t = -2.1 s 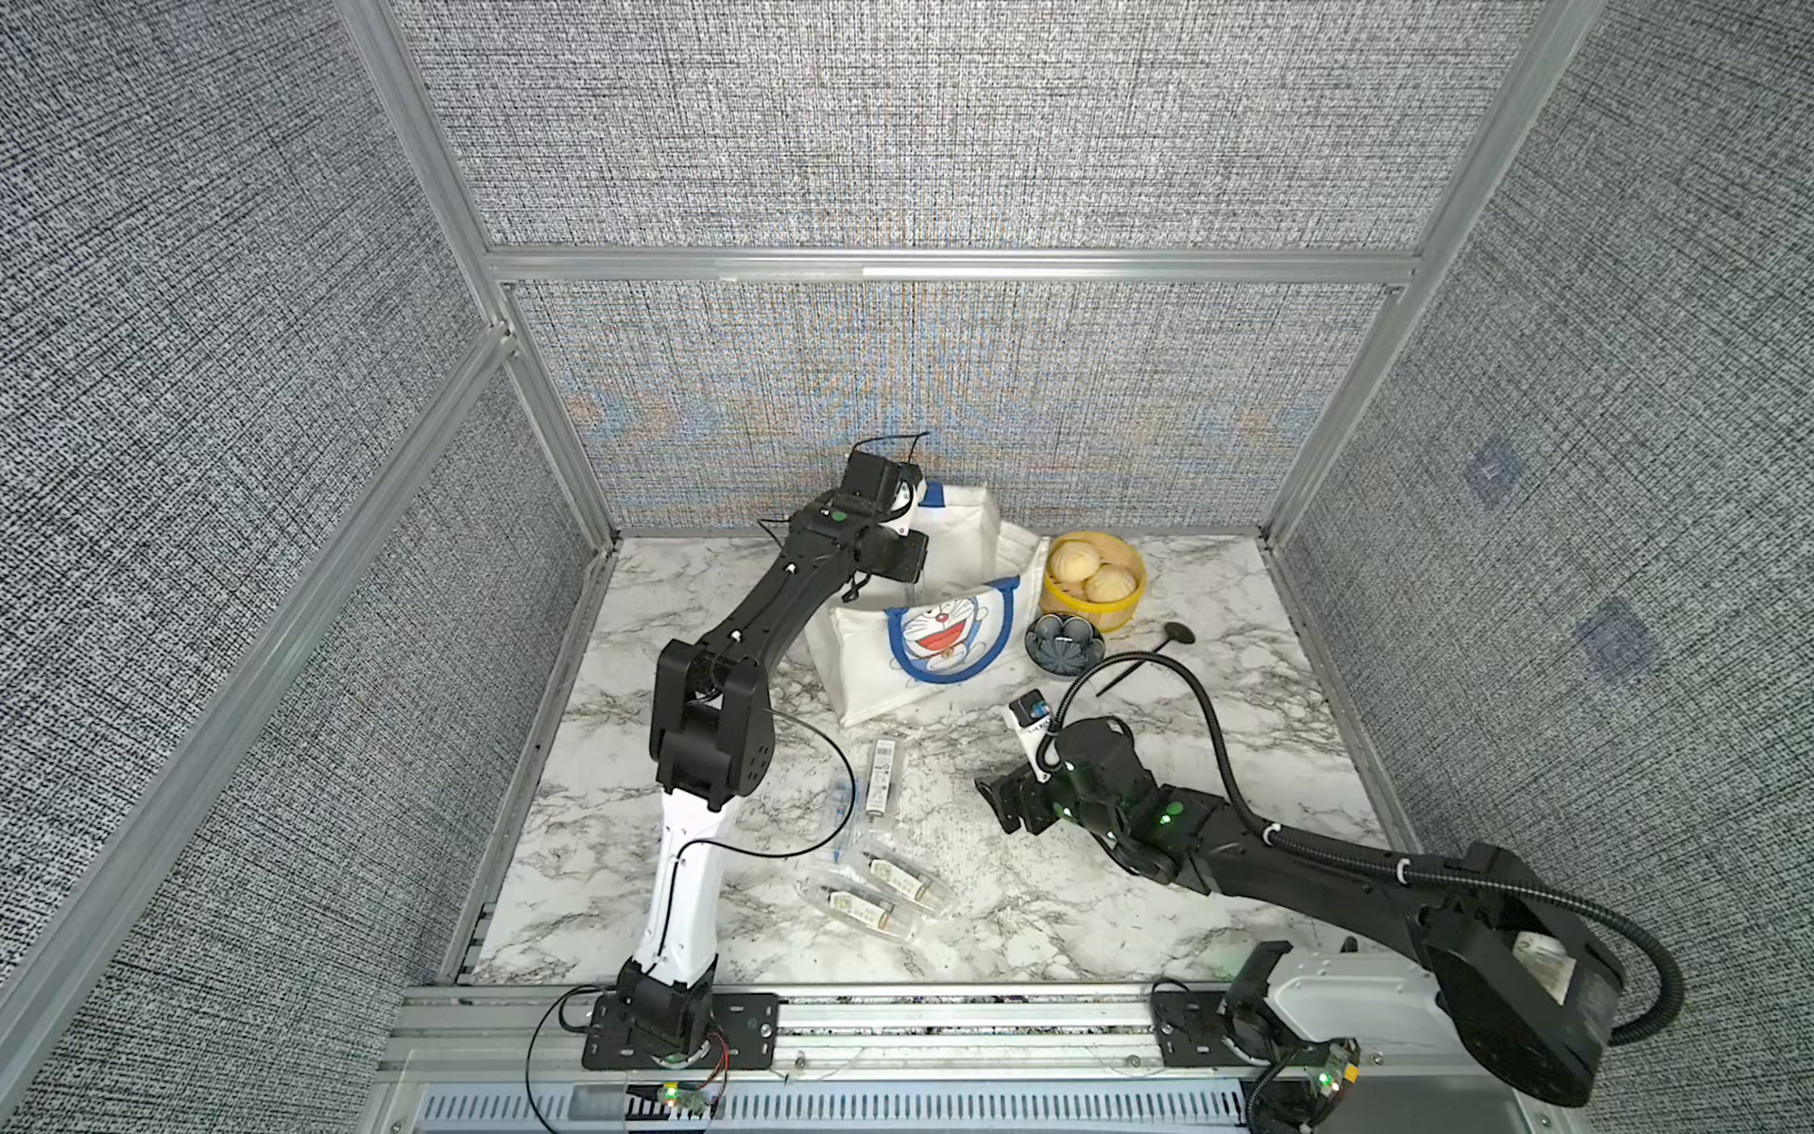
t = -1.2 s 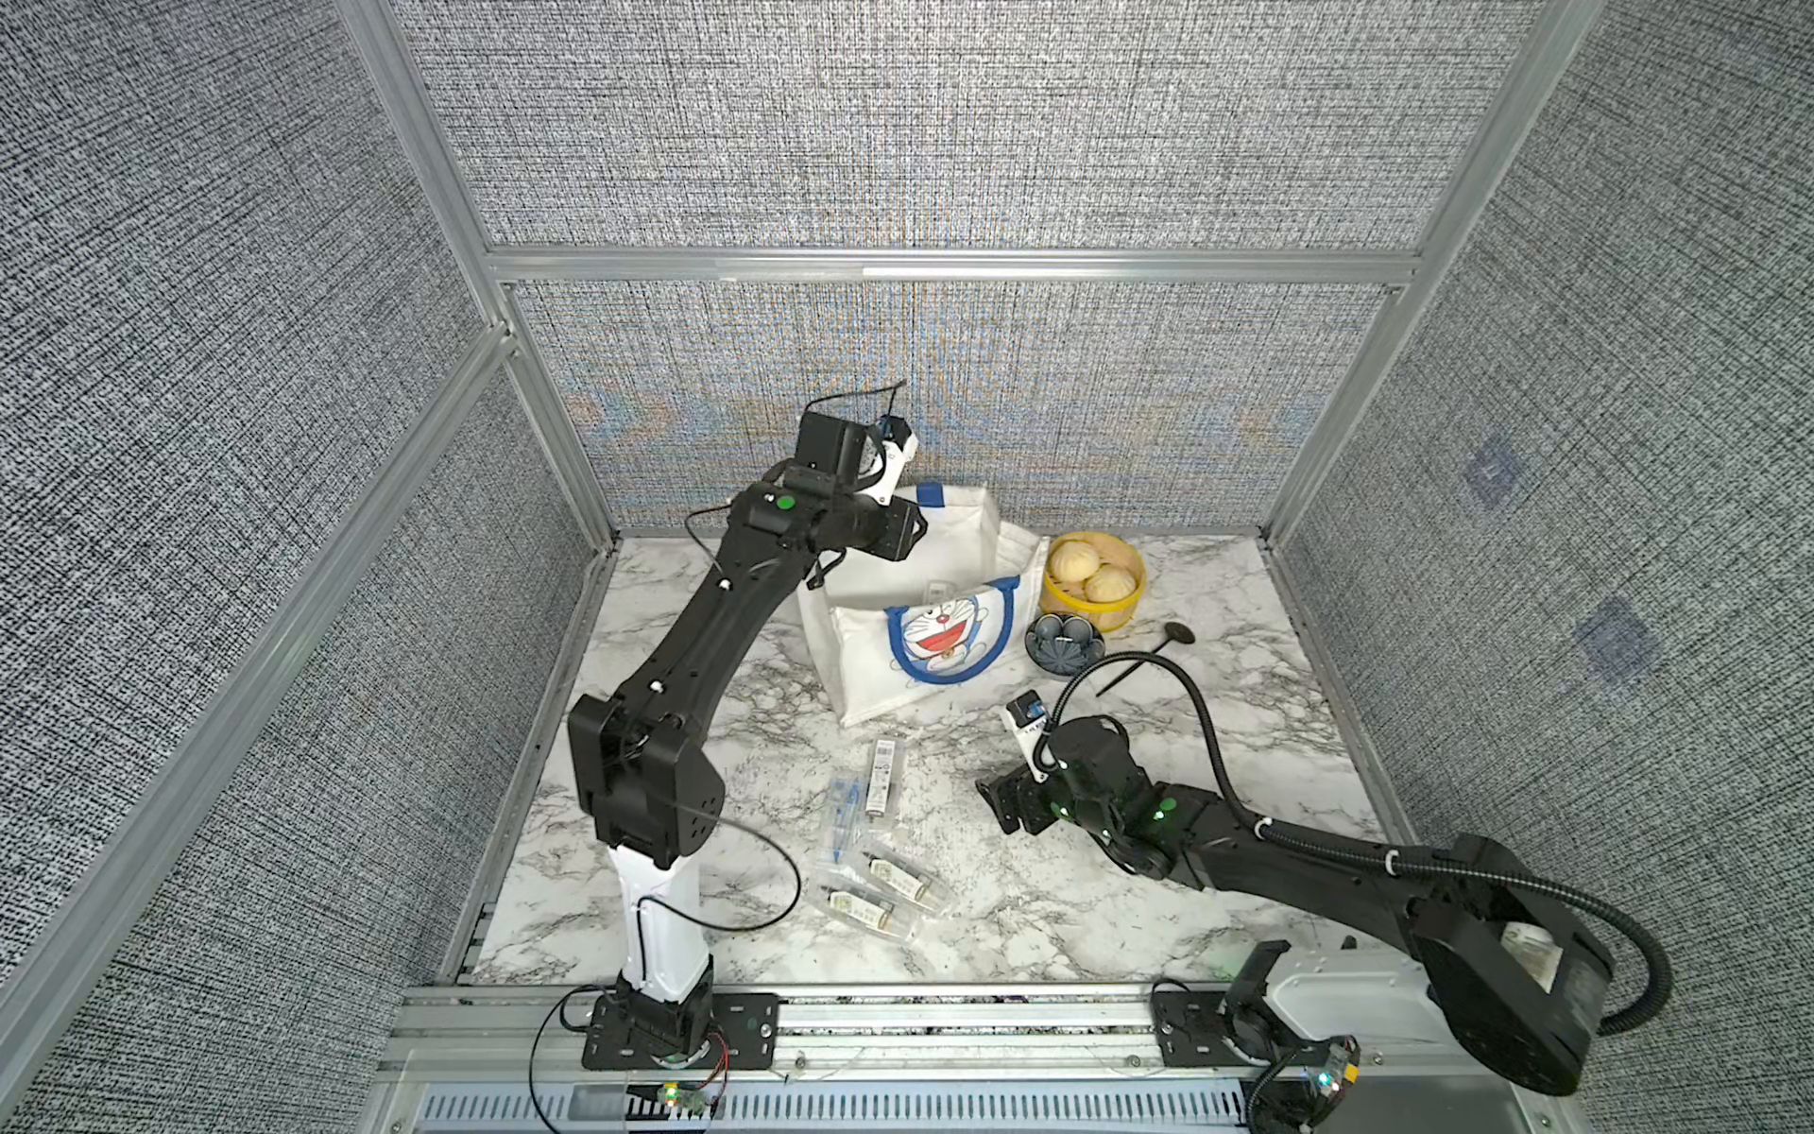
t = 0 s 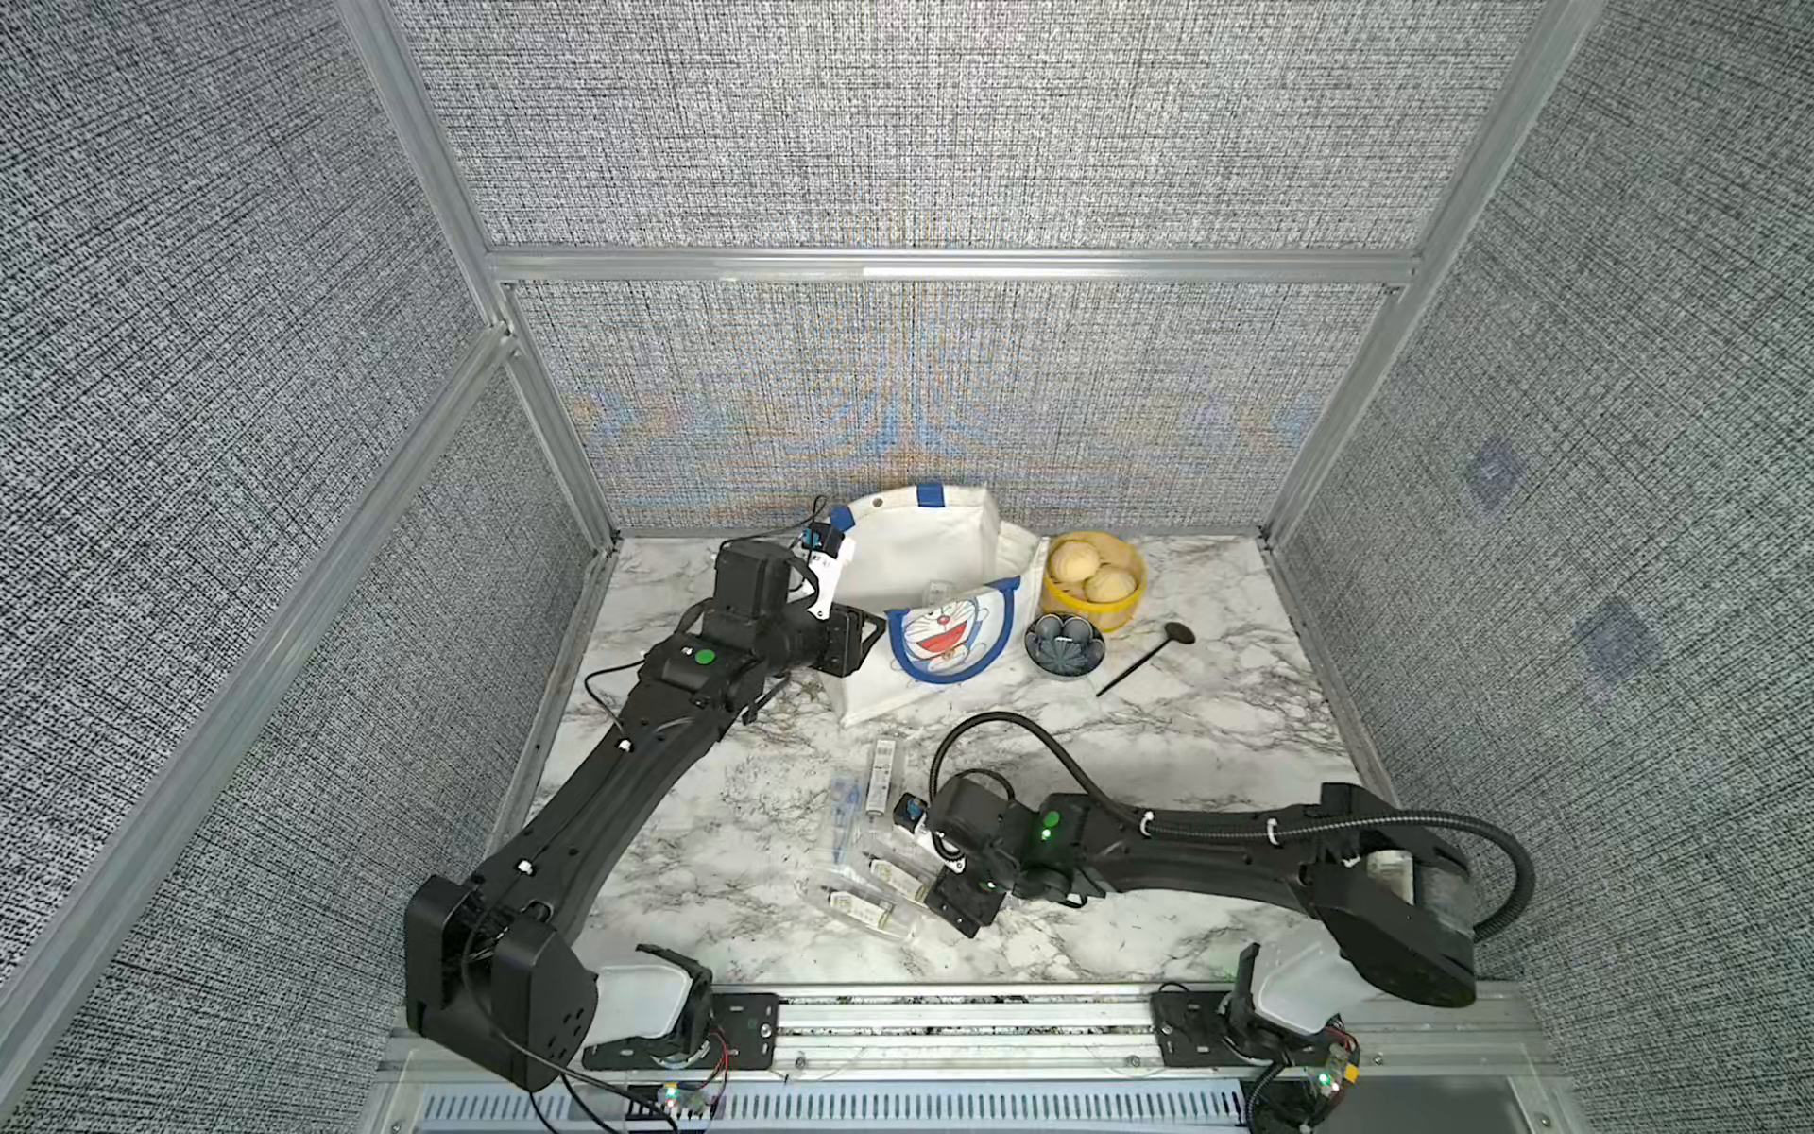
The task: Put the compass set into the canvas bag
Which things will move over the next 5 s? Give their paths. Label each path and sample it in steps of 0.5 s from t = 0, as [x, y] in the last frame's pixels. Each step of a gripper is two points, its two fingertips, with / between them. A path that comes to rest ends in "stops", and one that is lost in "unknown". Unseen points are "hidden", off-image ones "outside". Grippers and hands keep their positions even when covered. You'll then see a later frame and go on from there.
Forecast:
clear compass case with white label: [904, 882] [911, 882] hidden hidden hidden [992, 697] [989, 691] [986, 674] [969, 605] [927, 522] hidden
robot's left gripper: [856, 619]/[883, 626] [856, 618]/[884, 626] [856, 616]/[884, 624] [854, 615]/[883, 623] [896, 633]/[928, 645] [950, 653]/[978, 664] [974, 654]/[982, 657] [972, 636]/[981, 639] [965, 548]/[976, 552] [914, 493]/[925, 495] [916, 538]/[927, 541]
robot's right gripper: [933, 907]/[965, 850] [925, 911]/[953, 859] [922, 892]/[937, 863] [957, 850]/[975, 824] [993, 767]/[1017, 747] [988, 721]/[1013, 702] [981, 717]/[1007, 698] [977, 752]/[1031, 712] [985, 772]/[1037, 730] stops

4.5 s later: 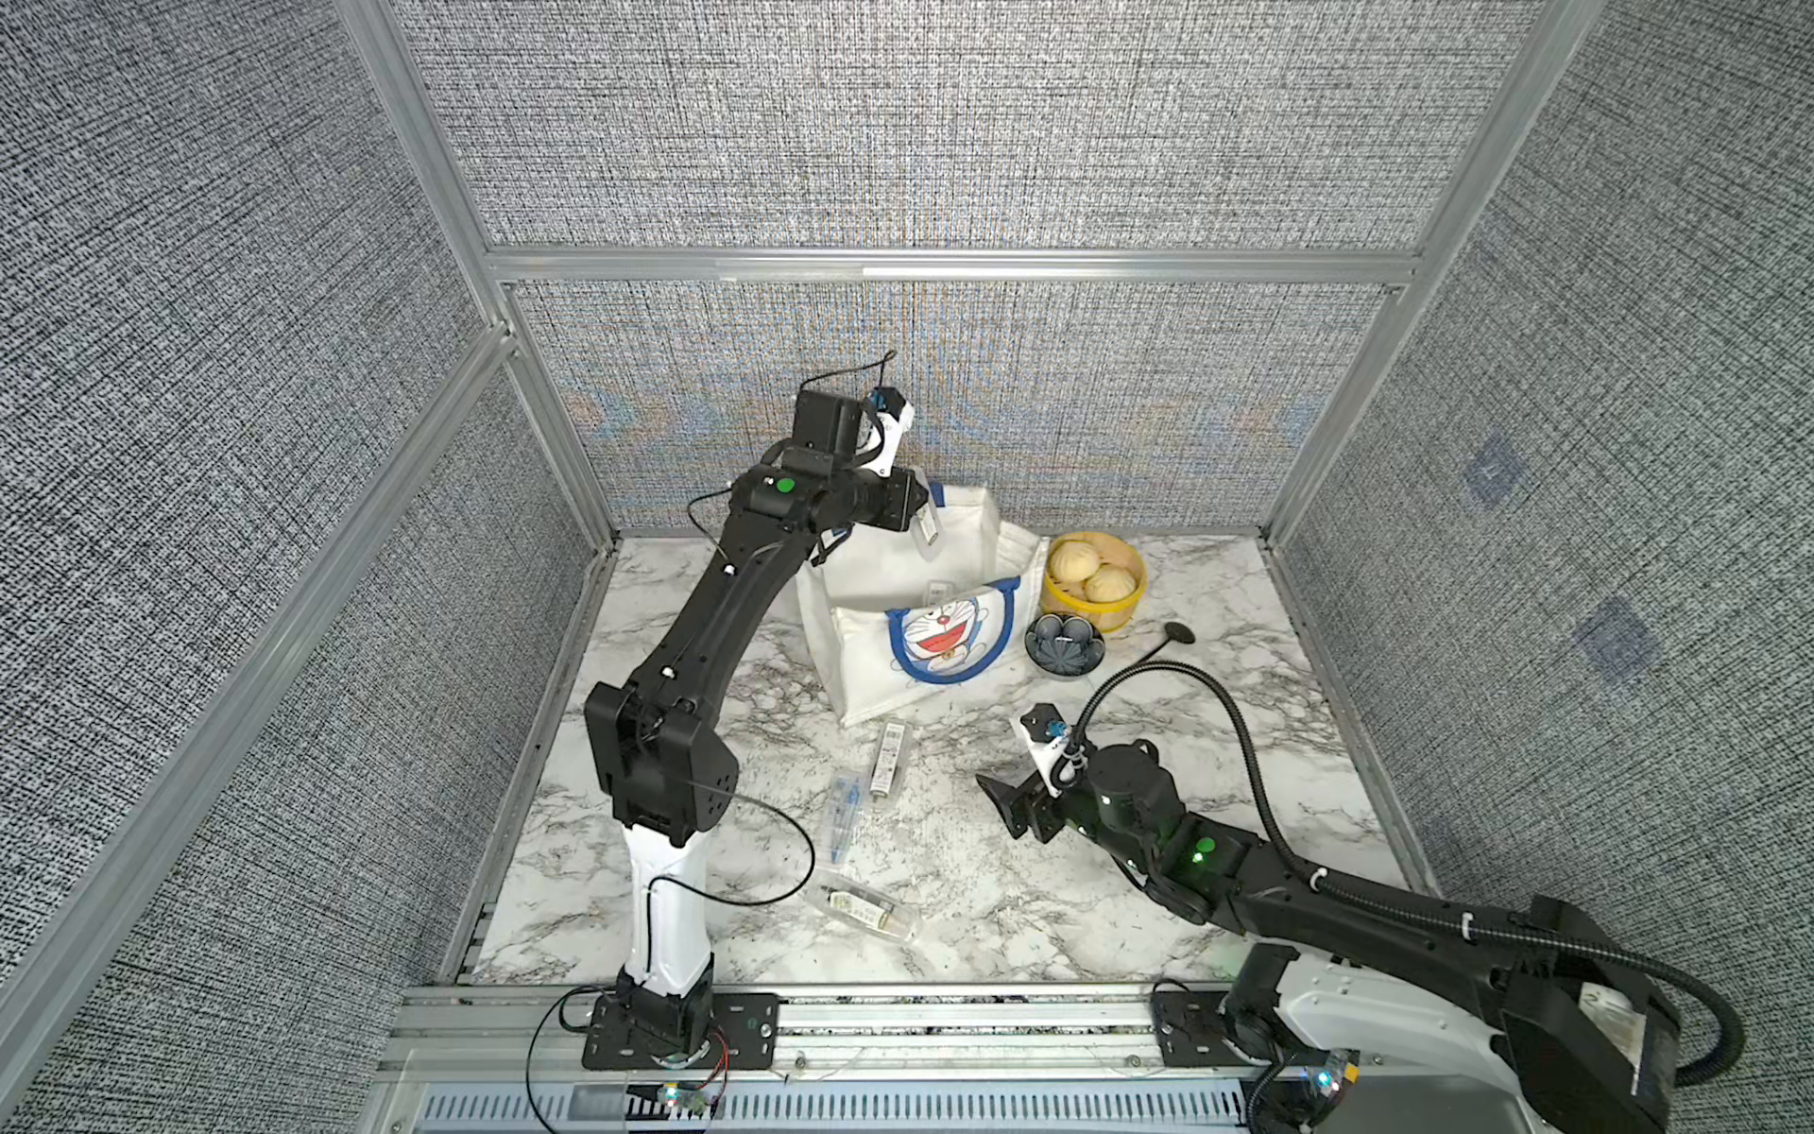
clear compass case with white label: [887, 757] [887, 757] [887, 757] [887, 757] [887, 757] [887, 757] hidden hidden hidden hidden [947, 777]
robot's left gripper: [914, 493]/[925, 495] [916, 538]/[927, 541] [924, 562]/[935, 566] [912, 553]/[937, 561] [911, 522]/[944, 533] [872, 587]/[906, 598] [834, 601]/[871, 609] stops
robot's right gripper: [978, 777]/[1028, 733] [975, 778]/[1024, 734] [973, 779]/[1022, 735] [971, 779]/[1020, 735] [970, 779]/[1019, 737] [929, 787]/[978, 748] [864, 783]/[923, 760] [866, 777]/[922, 756] [888, 784]/[930, 768] [895, 787]/[926, 775] [937, 807]/[964, 792]

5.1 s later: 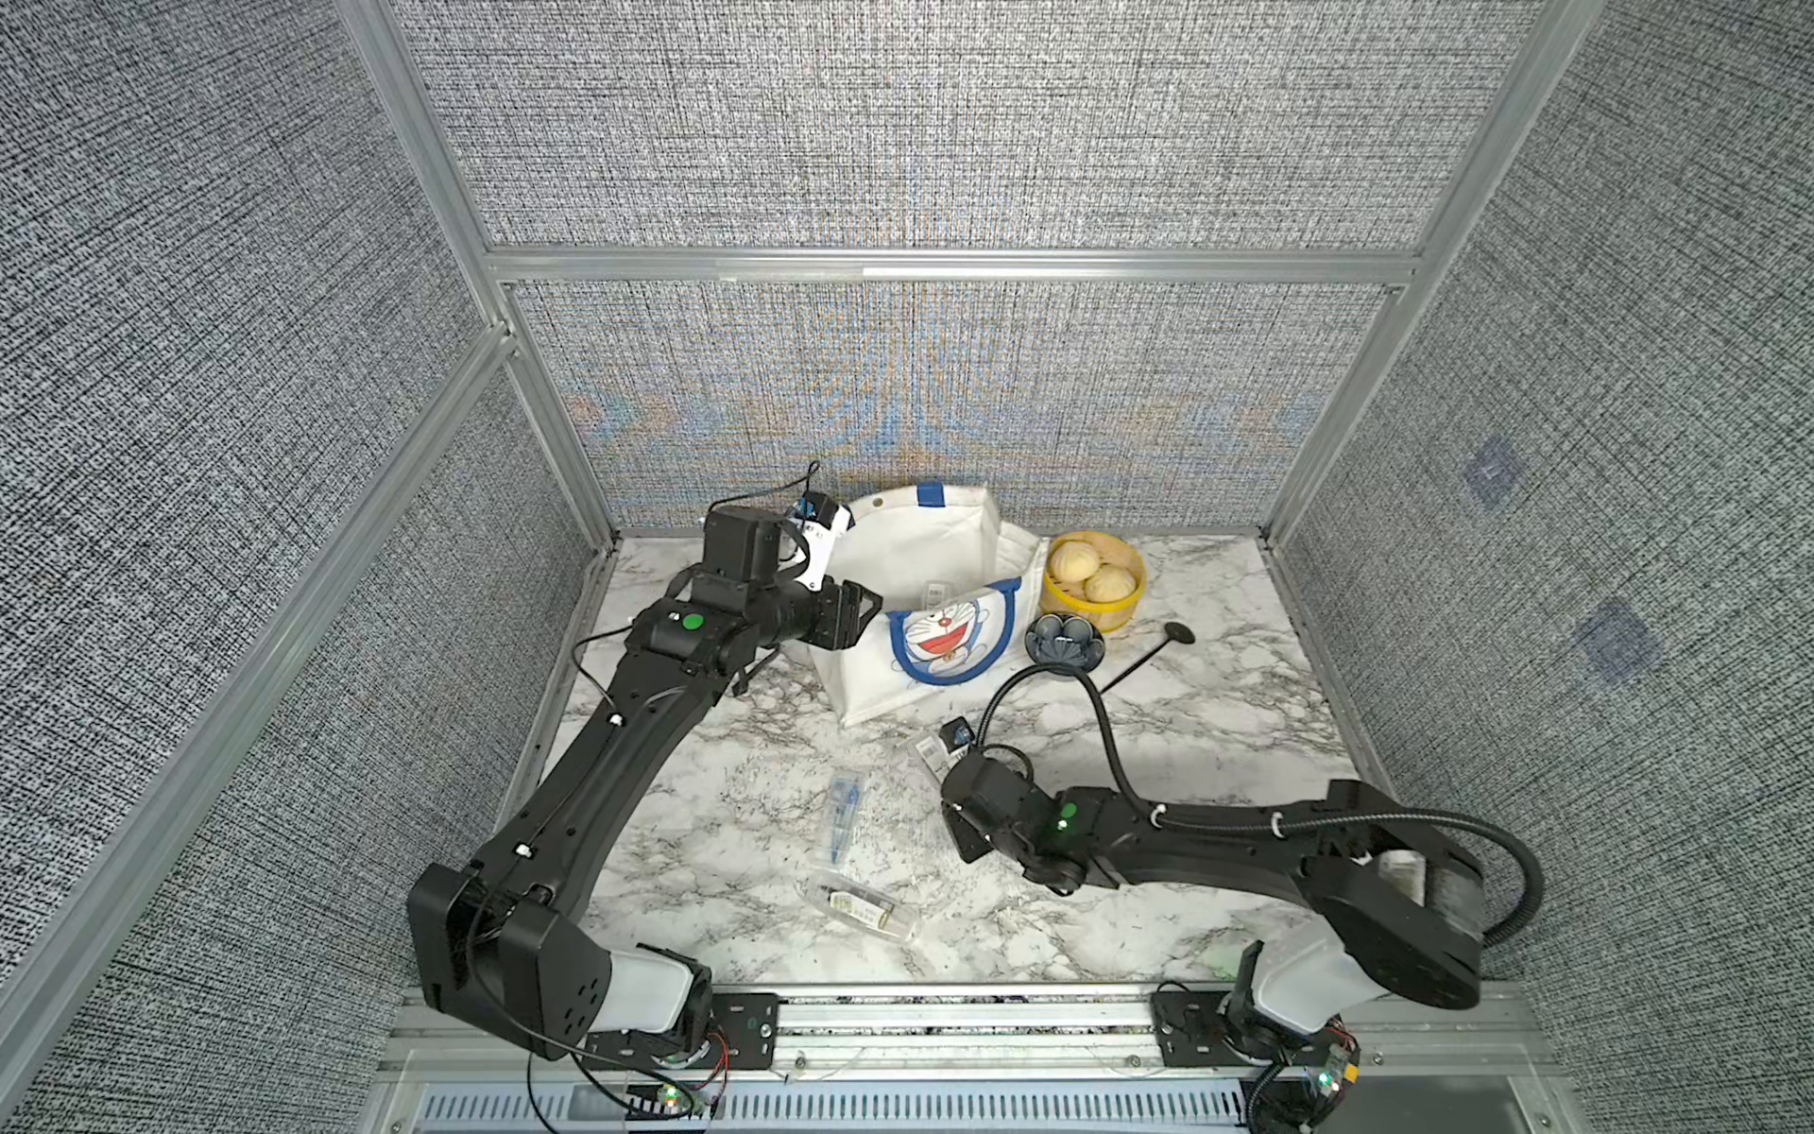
clear compass case with white label: [947, 777] [969, 700] [989, 666] [989, 672] [971, 624] [932, 548] hidden hidden hidden hidden hidden
robot's left gripper: [840, 592]/[879, 603] [885, 616]/[923, 627] [946, 623]/[975, 630] [974, 627]/[983, 629] [964, 562]/[974, 564] [910, 486]/[922, 489] [912, 548]/[922, 550] [902, 533]/[932, 541] [895, 506]/[928, 516] [863, 583]/[896, 591] [838, 611]/[873, 617]
robot's right gripper: [946, 805]/[973, 789] [970, 740]/[999, 724] [983, 696]/[1014, 682] [978, 699]/[1009, 685] [965, 778]/[1023, 733] [957, 784]/[1014, 741] [952, 783]/[1009, 741] [946, 788]/[1001, 746] [943, 791]/[997, 748] [931, 800]/[980, 751] [889, 900]/[923, 833]

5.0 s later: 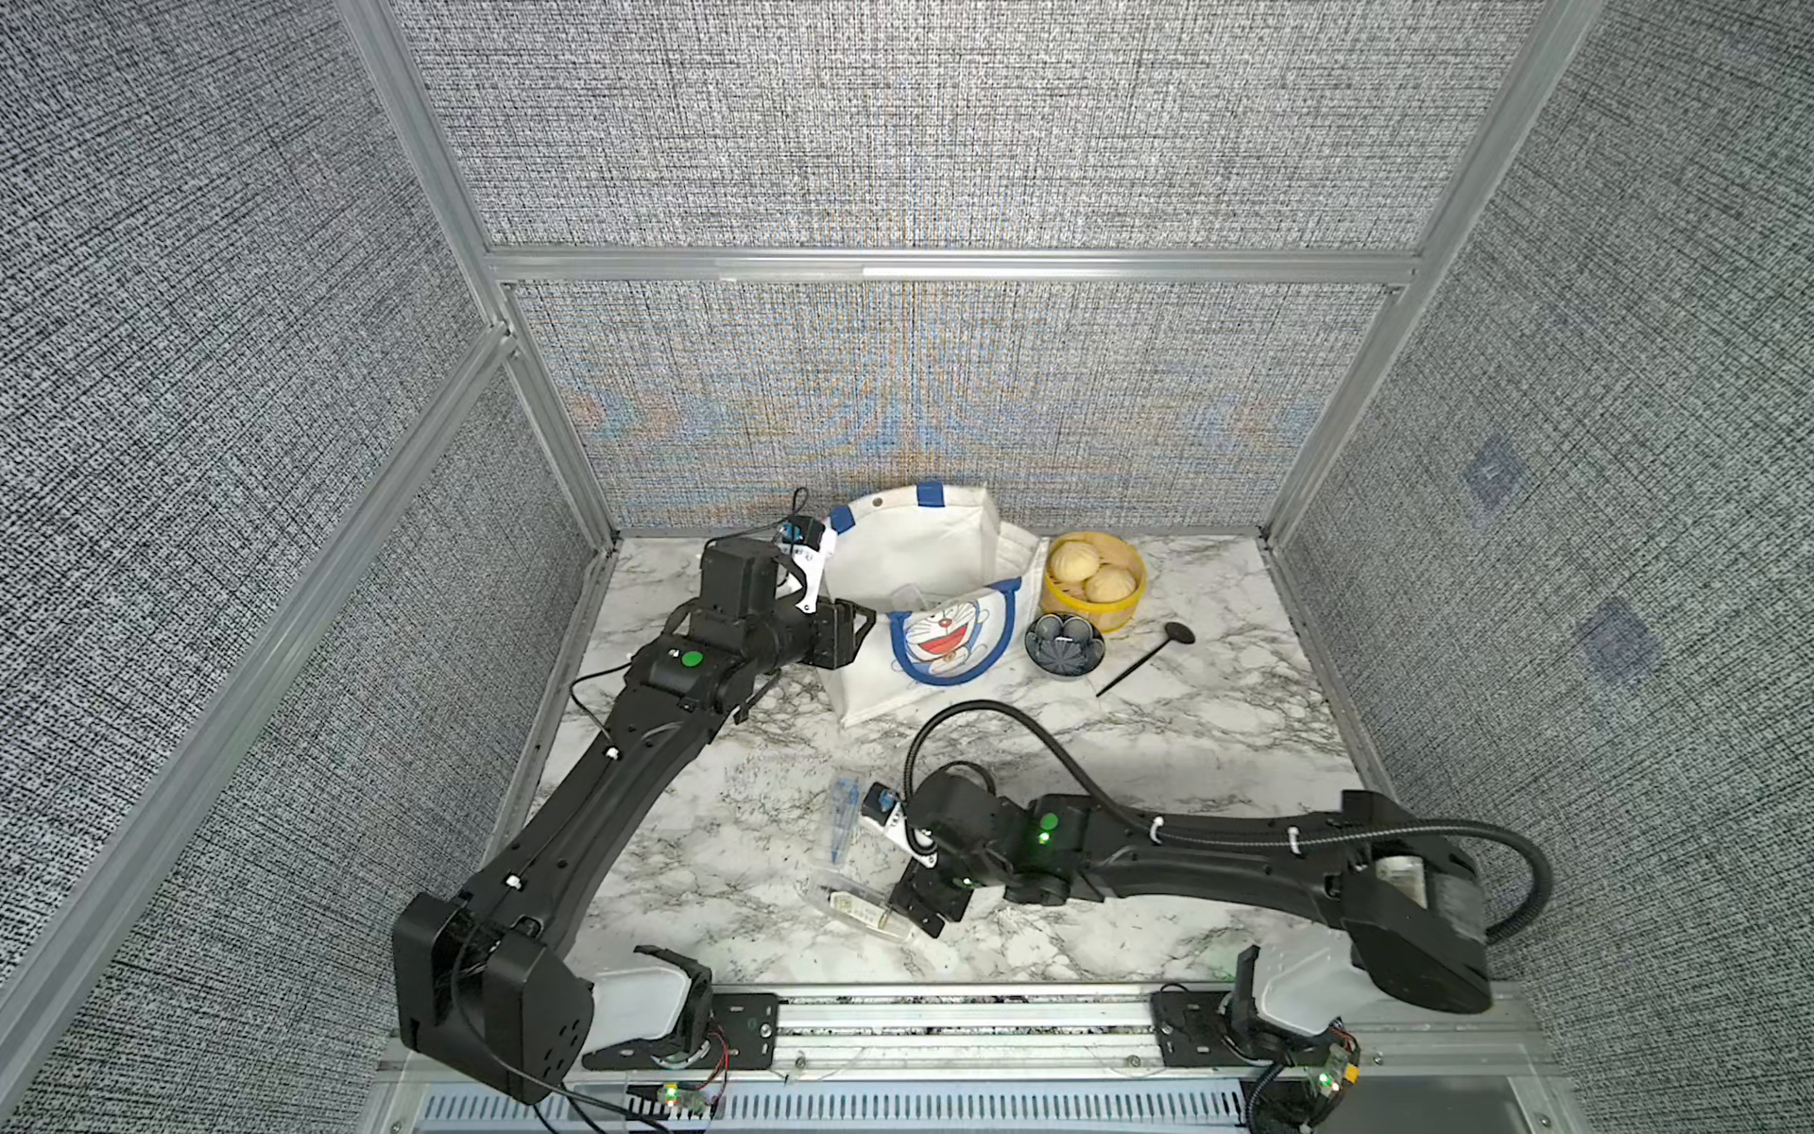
clear compass case with white label: [865, 913] [865, 913] [875, 908] [911, 849] [964, 718] [985, 669] [988, 662] [982, 632] [954, 552] [933, 557] hidden
robot's left gripper: [838, 611]/[873, 617] [834, 608]/[870, 615] [831, 609]/[868, 615] [838, 610]/[873, 617] [908, 610]/[942, 621] [955, 619]/[984, 628] [980, 621]/[989, 623] [975, 593]/[984, 595] [945, 480]/[956, 482] [928, 511]/[938, 514] [926, 559]/[936, 562]
robot's right gripper: [889, 900]/[923, 833] [860, 940]/[889, 872] [863, 930]/[881, 890] [921, 881]/[937, 856] [970, 737]/[993, 720] [978, 690]/[1003, 675] [979, 687]/[1003, 673] [973, 729]/[1029, 691] [979, 769]/[1031, 727] [966, 777]/[1014, 734] [957, 781]/[1005, 737]

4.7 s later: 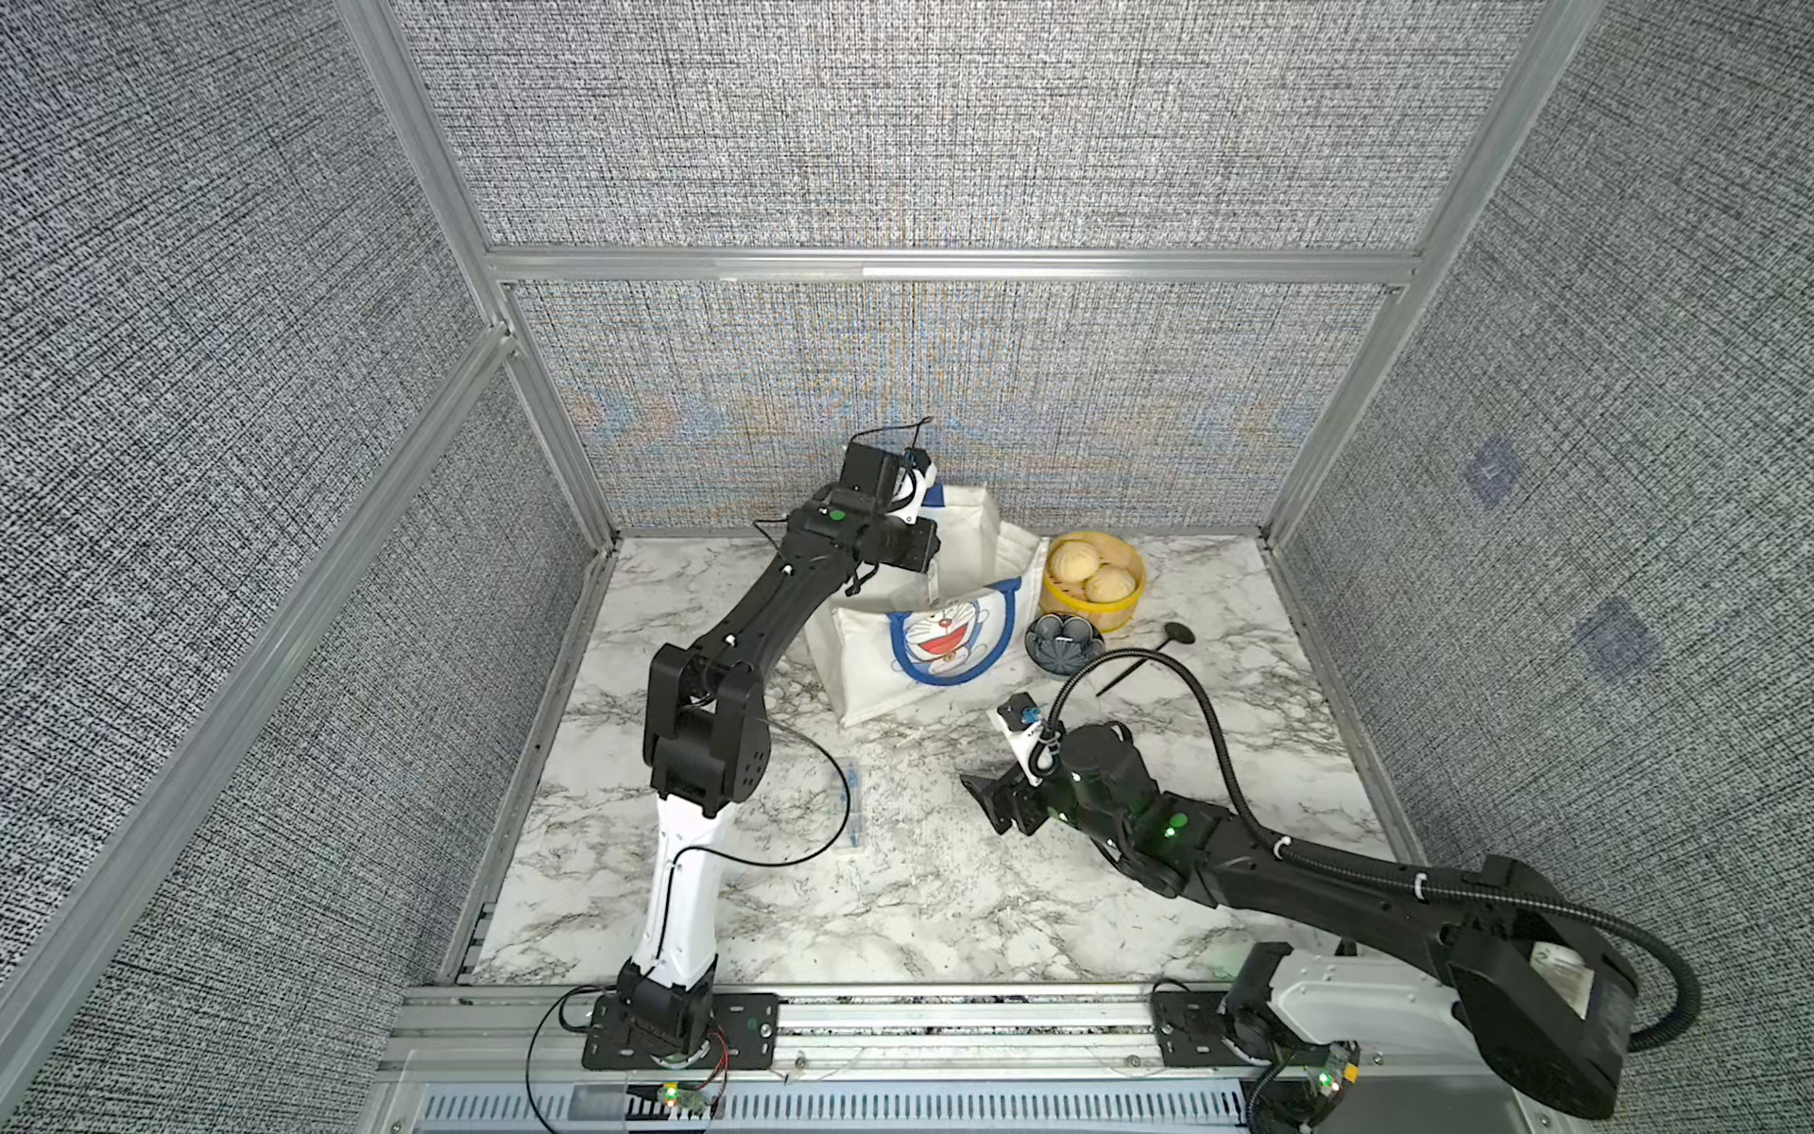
clear case with blue compass: [848, 805] [848, 805] [848, 805] hidden hidden hidden hidden [992, 659] [998, 647] [996, 649] [983, 608]
robot's left gripper: [926, 541]/[936, 544] [921, 555]/[941, 560] [898, 507]/[928, 515] [816, 596]/[851, 601] [806, 595]/[842, 598] [807, 594]/[843, 597] [834, 589]/[868, 594] [930, 591]/[962, 599] [972, 602]/[997, 609] [990, 608]/[1000, 610] [984, 576]/[994, 579]
robot's right gripper: [962, 778]/[1011, 735] [955, 780]/[1002, 737] [935, 785]/[984, 740] [845, 842]/[895, 794] [827, 844]/[875, 808] [859, 833]/[881, 818] [935, 787]/[957, 771] [995, 695]/[1020, 682] [990, 683]/[1015, 670] [991, 680]/[1016, 667] [984, 744]/[1035, 709]

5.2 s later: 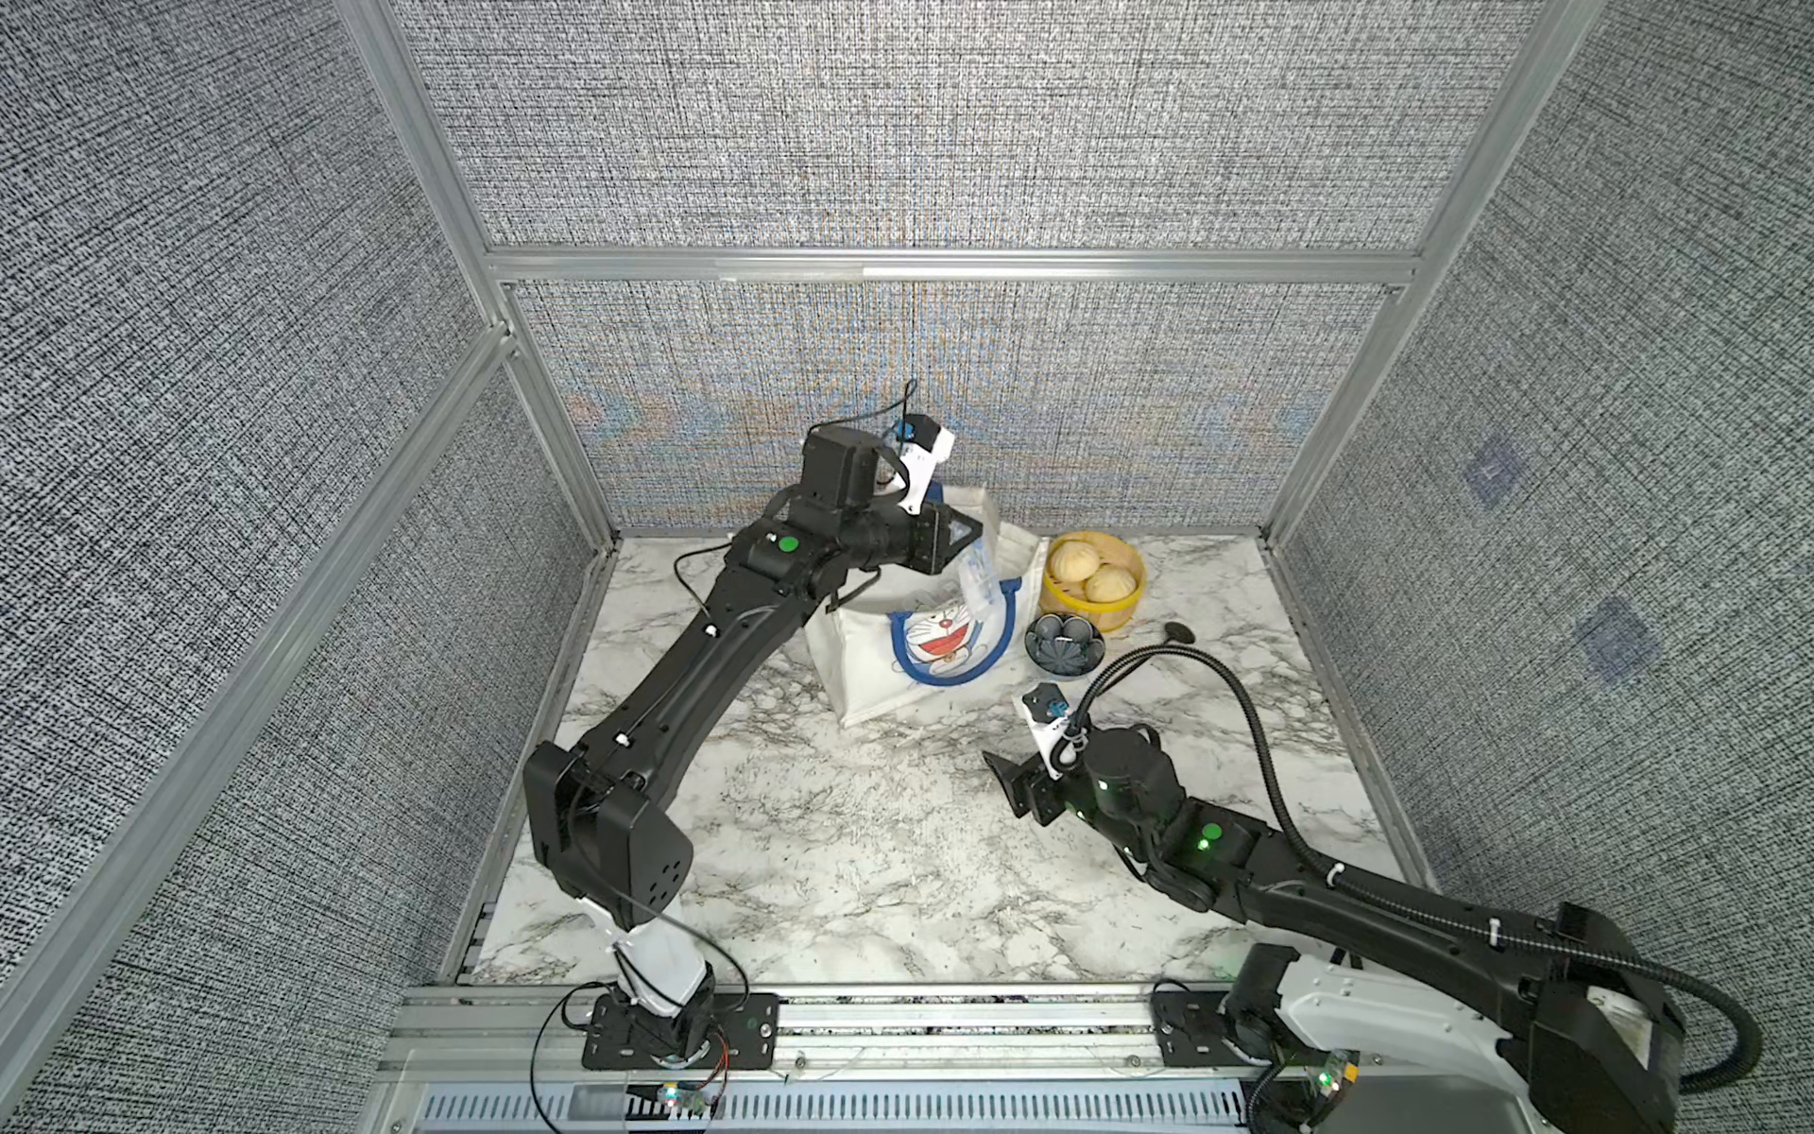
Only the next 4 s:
clear case with blue compass: [975, 581] [930, 541] hidden hidden hidden hidden hidden hidden hidden
robot's left gripper: [967, 526]/[978, 529] [925, 514]/[936, 517] [918, 560]/[938, 566] [906, 491]/[946, 505] [744, 600]/[801, 604] [684, 694]/[752, 693] [670, 690]/[738, 689] [653, 691]/[723, 681] [657, 687]/[727, 679]
robot's right gripper: [986, 753]/[1035, 716] [980, 757]/[1028, 719] [978, 754]/[1029, 717] [995, 720]/[1057, 684] [1156, 681]/[1235, 680] [1147, 708]/[1217, 710] [1144, 687]/[1214, 688] stops

